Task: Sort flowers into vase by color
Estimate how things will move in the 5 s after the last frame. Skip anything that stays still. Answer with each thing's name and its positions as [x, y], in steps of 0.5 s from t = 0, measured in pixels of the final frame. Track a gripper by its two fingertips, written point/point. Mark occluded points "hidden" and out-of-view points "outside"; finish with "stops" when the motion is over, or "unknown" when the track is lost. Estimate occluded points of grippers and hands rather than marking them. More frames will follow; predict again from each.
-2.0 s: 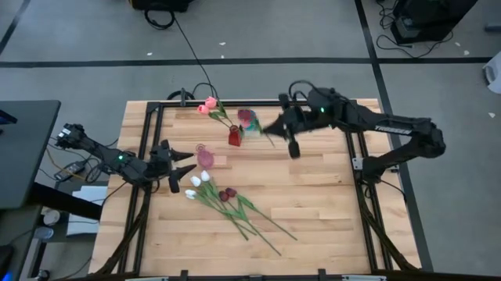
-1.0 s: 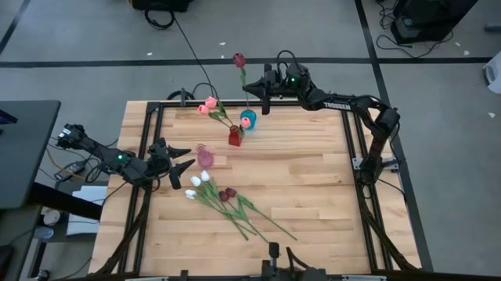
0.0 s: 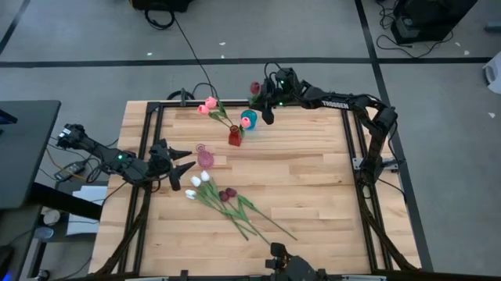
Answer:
dark red tulip: [254, 98] [256, 106] [256, 109] [252, 104] [246, 111] stops
dark red tulip: [256, 211] [256, 211] [256, 211] [256, 211] [256, 211] [256, 211] [256, 211] [256, 211] [256, 210] [258, 208] [258, 200]
dark red tulip: [245, 219] [245, 219] [245, 219] [245, 219] [245, 219] [245, 219] [245, 219] [245, 219] [245, 220] [243, 223] [238, 233]
robot's right gripper: [249, 108]/[249, 102] [269, 115]/[271, 108] [282, 161]/[284, 155] [274, 190]/[276, 183] [264, 213]/[266, 206] [261, 215]/[262, 208] [259, 212]/[260, 206] [259, 213]/[260, 209] [260, 213]/[261, 208] [262, 212]/[262, 211] [265, 199]/[265, 199]

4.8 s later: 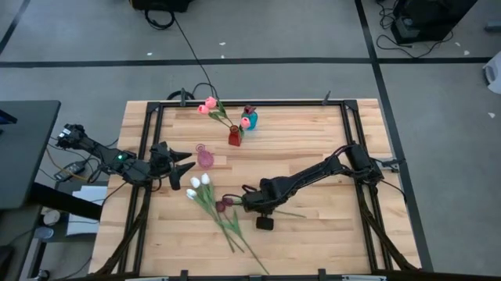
dark red tulip: [260, 208] [255, 187] [262, 144] [259, 98] [253, 79] [249, 81] [245, 82] [249, 89] [253, 101] [251, 107] [251, 107]
robot's right gripper: [263, 208]/[263, 208] [262, 189]/[262, 189] [266, 165]/[266, 164] [266, 102]/[266, 102] [250, 82]/[250, 82] [247, 83]/[247, 83] [244, 89]/[244, 88] [248, 102]/[248, 99] [257, 112]/[259, 103] [254, 121]/[255, 105] [252, 118]/[255, 105]

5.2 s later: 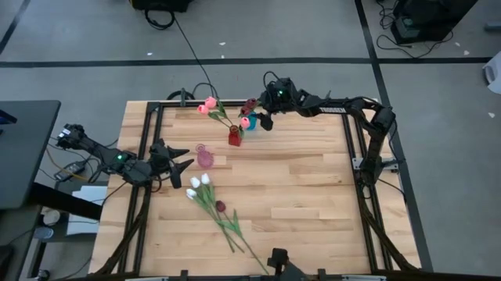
dark red tulip: [247, 112] [247, 112] [242, 116] [240, 115] [242, 118] [255, 110] [269, 109] [274, 119] [275, 123] stops
dark red tulip: [251, 107] [251, 108] [247, 112] [247, 112] [248, 117] [261, 112] [273, 111] [274, 118] stops
blue glass vase: [249, 120] [249, 121] [248, 121] [247, 121] [263, 133] [275, 135] [284, 137] [291, 146] [290, 148] [285, 148] [285, 148]
robot's right gripper: [251, 117]/[253, 104] [248, 119]/[250, 106] [242, 121]/[244, 109] [244, 119]/[245, 112] [261, 134]/[261, 127] [269, 130]/[271, 123] [282, 140]/[285, 133] [287, 146]/[290, 138] [287, 146]/[290, 138] [277, 145]/[280, 137] [279, 145]/[284, 135]

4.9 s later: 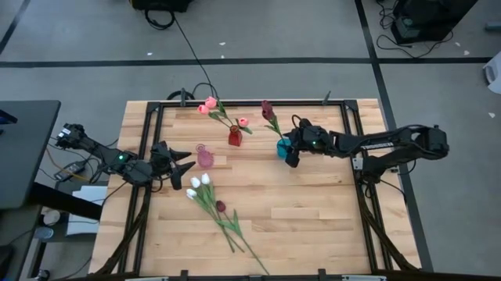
dark red tulip: [238, 233] [238, 233] [238, 233] [238, 233] [238, 233] [238, 233] [239, 230] [244, 216] [249, 207] [251, 203] [250, 201]
robot's left gripper: [191, 154]/[195, 162] [191, 154]/[195, 162] [192, 156]/[196, 164] [212, 195]/[211, 206] [226, 208]/[225, 219] [229, 210]/[226, 220] [227, 214]/[226, 216] [225, 206]/[224, 207] [227, 197]/[227, 198] [229, 194]/[229, 195] [233, 194]/[233, 196]
robot's right gripper: [279, 145]/[282, 135] [290, 151]/[295, 137] [284, 189]/[286, 176] [273, 218]/[273, 204] [271, 222]/[270, 208] [270, 221]/[269, 207] [268, 223]/[267, 209] [265, 224]/[264, 211] [256, 218]/[257, 205] [253, 211]/[254, 201] [254, 204]/[255, 200]

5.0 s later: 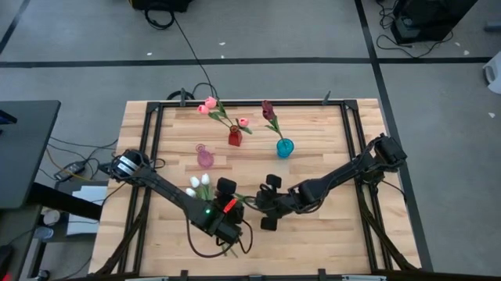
dark red tulip: [250, 201] [254, 190] [254, 186] [251, 189] [248, 191] [248, 191] [249, 189] [250, 187] [250, 188] [249, 192] [250, 197]
robot's left gripper: [233, 194]/[233, 196] [231, 201]/[231, 207] [237, 208]/[238, 214] [239, 195]/[241, 202] [246, 186]/[250, 198] [252, 187]/[254, 194] [251, 189]/[252, 190] [249, 190]/[249, 190] [252, 192]/[252, 193] [250, 196]/[250, 196] [250, 201]/[250, 202]
robot's right gripper: [254, 204]/[255, 200] [263, 198]/[263, 197] [247, 191]/[247, 189] [246, 201]/[246, 199] [250, 197]/[250, 195] [249, 197]/[249, 194] [255, 197]/[256, 187] [258, 199]/[259, 188] [249, 192]/[252, 181] [259, 207]/[260, 197] [250, 200]/[251, 189]

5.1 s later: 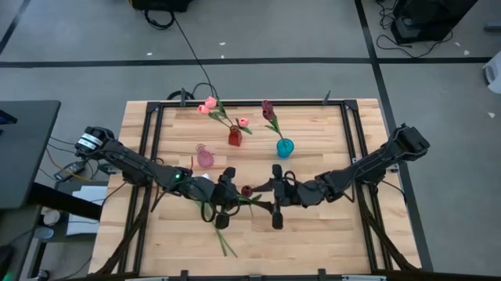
dark red tulip: [250, 197] [260, 188] [271, 179] [292, 151] [292, 128] [287, 126] [287, 131] [285, 135] [281, 135] stops
robot's left gripper: [251, 201]/[251, 202] [254, 192]/[254, 193] [252, 187]/[252, 193] [237, 183]/[237, 192] [222, 173]/[222, 183] [218, 174]/[219, 183] [218, 175]/[219, 183] [218, 175]/[219, 183] [211, 193]/[211, 201] [206, 210]/[205, 218] [209, 208]/[206, 213]
robot's right gripper: [249, 200]/[250, 189] [246, 193]/[246, 185] [252, 185]/[252, 183] [290, 153]/[291, 151] [286, 126]/[287, 125] [282, 123]/[283, 122] [283, 129]/[284, 125] [290, 135]/[293, 127] [295, 149]/[297, 141] [286, 176]/[287, 166] [281, 180]/[282, 170]

